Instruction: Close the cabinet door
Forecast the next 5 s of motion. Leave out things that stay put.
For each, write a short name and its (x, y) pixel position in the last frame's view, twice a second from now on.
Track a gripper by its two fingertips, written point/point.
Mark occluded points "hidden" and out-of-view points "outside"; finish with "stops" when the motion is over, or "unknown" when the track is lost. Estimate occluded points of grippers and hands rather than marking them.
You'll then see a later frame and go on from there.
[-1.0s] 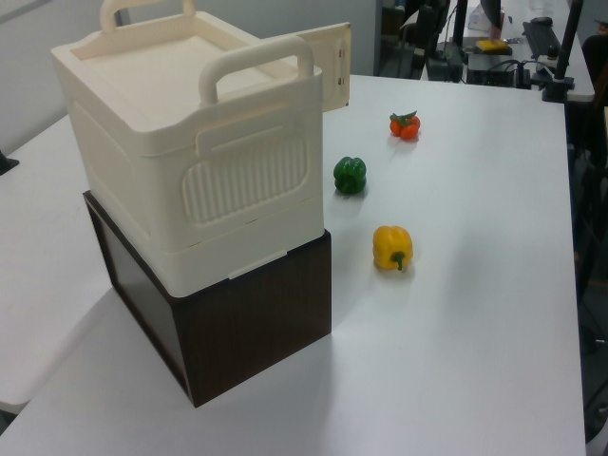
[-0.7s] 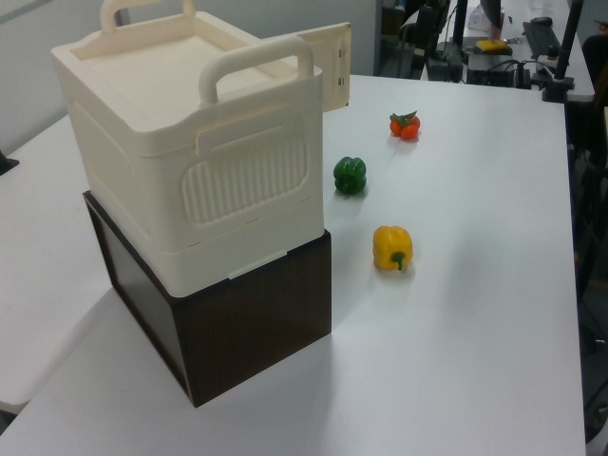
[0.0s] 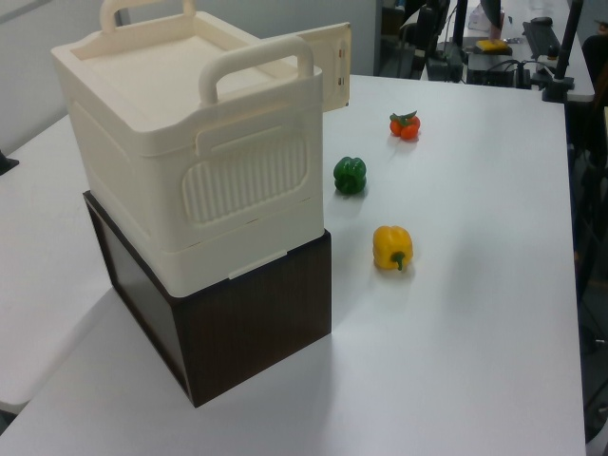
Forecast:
cream plastic cabinet door: (291, 80) (291, 80) (291, 80) (291, 80) (292, 80) (298, 86) (300, 97) (290, 110) (277, 119) hidden hidden
black robot gripper: (415, 77)/(418, 73) (411, 72)/(414, 68) (367, 32)/(371, 30) (328, 24)/(332, 21) (315, 53)/(319, 50) (320, 76)/(324, 73) (326, 99)/(330, 96) (320, 123)/(323, 119) (309, 137)/(313, 133) (312, 140)/(316, 137) (350, 132)/(354, 129)

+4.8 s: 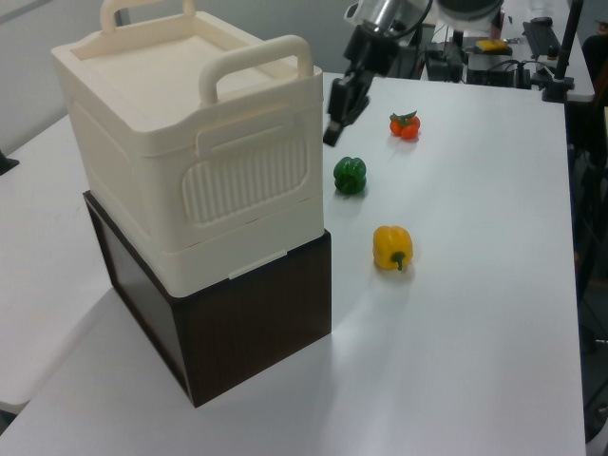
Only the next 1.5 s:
black robot gripper: (328, 144)/(332, 141) (397, 107)/(401, 104) (431, 81)/(434, 77) (416, 75)/(419, 71)

